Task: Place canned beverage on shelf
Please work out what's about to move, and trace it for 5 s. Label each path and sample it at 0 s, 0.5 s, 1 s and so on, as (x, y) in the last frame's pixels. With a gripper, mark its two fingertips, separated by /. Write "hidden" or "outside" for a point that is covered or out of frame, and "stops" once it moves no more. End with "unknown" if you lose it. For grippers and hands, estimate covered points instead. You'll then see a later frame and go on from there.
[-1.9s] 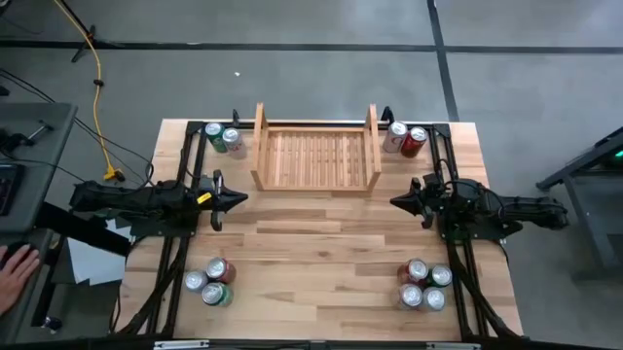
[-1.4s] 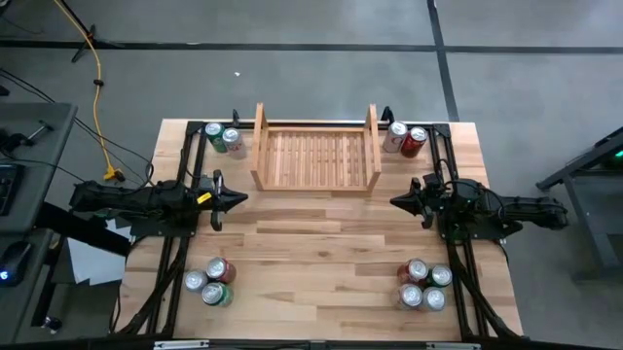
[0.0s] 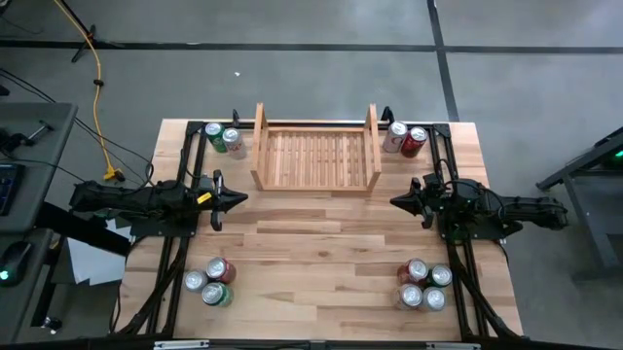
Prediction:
robot's right gripper: (390, 202)/(390, 202) (390, 202)/(390, 202) (390, 202)/(390, 202) (390, 202)/(390, 202) (401, 166)/(401, 166) (420, 133)/(420, 133) (411, 121)/(427, 125) (415, 125)/(432, 129) (410, 125)/(427, 130) (412, 131)/(428, 135) (417, 135)/(434, 137)

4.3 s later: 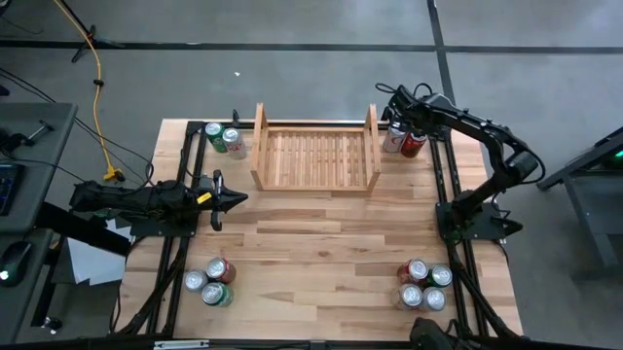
red soda can: (414, 142) (417, 144) (421, 147) (414, 153) stops
robot's right gripper: (412, 129)/(428, 134) (417, 134)/(434, 137) (416, 134)/(433, 137) (409, 142)/(425, 146) (407, 136)/(423, 139) (414, 117)/(432, 119) (415, 125)/(433, 125) (416, 134)/(439, 137) (404, 148)/(425, 153) stops

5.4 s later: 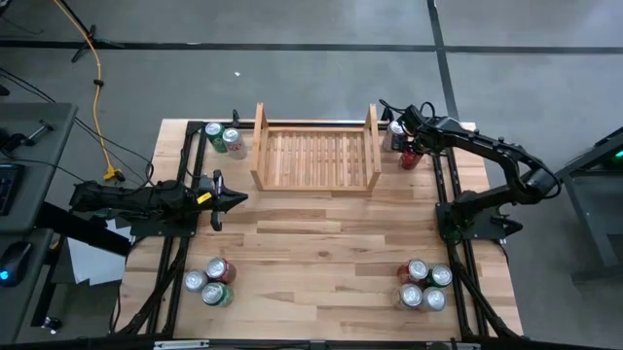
red soda can: (413, 155) (415, 145) hidden hidden (346, 126) (345, 129) (345, 131) stops
robot's right gripper: (406, 147)/(422, 150) (407, 136)/(425, 135) (392, 107)/(410, 103) (338, 105)/(354, 95) (334, 124)/(349, 116) (335, 133)/(350, 128) (336, 126)/(352, 123) (335, 127)/(352, 124) (334, 126)/(352, 123) (330, 105)/(348, 101) (319, 122)/(320, 121)

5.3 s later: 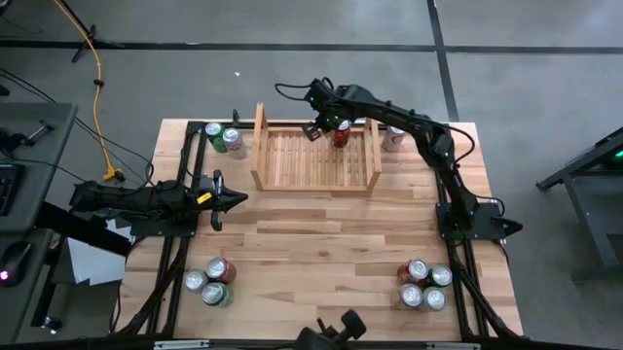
red soda can: (341, 132) (343, 133) (345, 133) (350, 133) (353, 133) (353, 133) (354, 133) (355, 133) (356, 133) (356, 133) hidden
robot's right gripper: (322, 127)/(322, 127) (330, 123)/(330, 123) (338, 124)/(338, 124) (347, 124)/(347, 124) (339, 124)/(339, 124) (334, 132)/(334, 132) (340, 134)/(340, 134) (346, 132)/(346, 132) (343, 133)/(343, 133) (321, 134)/(321, 134) (326, 160)/(326, 160)

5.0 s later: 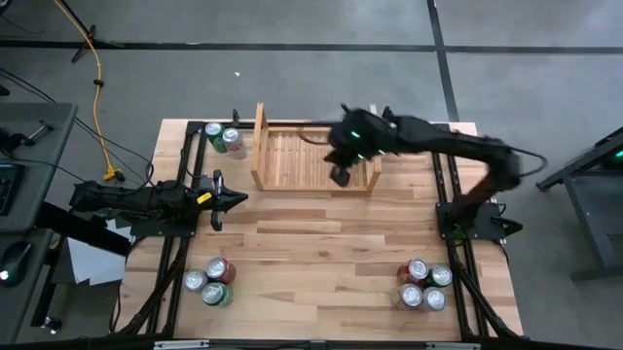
robot's left gripper: (248, 197)/(248, 197) (238, 180)/(238, 180) (236, 164)/(235, 173) (239, 196)/(237, 214) (203, 240)/(219, 249) (207, 257)/(226, 267) (208, 260)/(226, 272) (209, 261)/(227, 272) (209, 260)/(226, 272) (210, 260)/(225, 275) (206, 263)/(221, 280)
robot's right gripper: (326, 160)/(326, 160) (358, 163)/(358, 163) (362, 155)/(362, 155) (364, 154)/(364, 154) (367, 152)/(367, 152) (371, 143)/(371, 143) stops

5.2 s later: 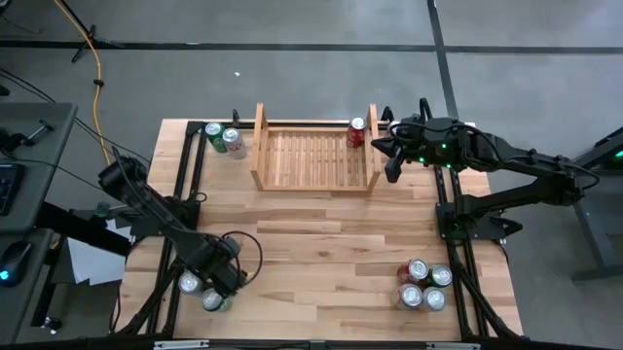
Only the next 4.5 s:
red soda can: hidden hidden hidden (241, 244) (280, 163) (296, 150) (299, 151) (300, 151) (301, 152) (333, 152)
robot's left gripper: (205, 261)/(222, 281) (204, 263)/(221, 284) (206, 265)/(218, 280) (224, 230)/(234, 241) (265, 146)/(272, 167) (283, 139)/(286, 161) (282, 140)/(287, 162) (283, 139)/(288, 161) (279, 136)/(284, 165) (260, 145)/(271, 167)
robot's right gripper: (371, 142)/(371, 142) (371, 142)/(371, 142) (372, 142)/(372, 142) (367, 140)/(367, 140) (356, 128)/(356, 128) (329, 158)/(334, 136) (311, 168)/(310, 137) (301, 174)/(301, 145) (306, 167)/(307, 146) (338, 167)/(342, 148)

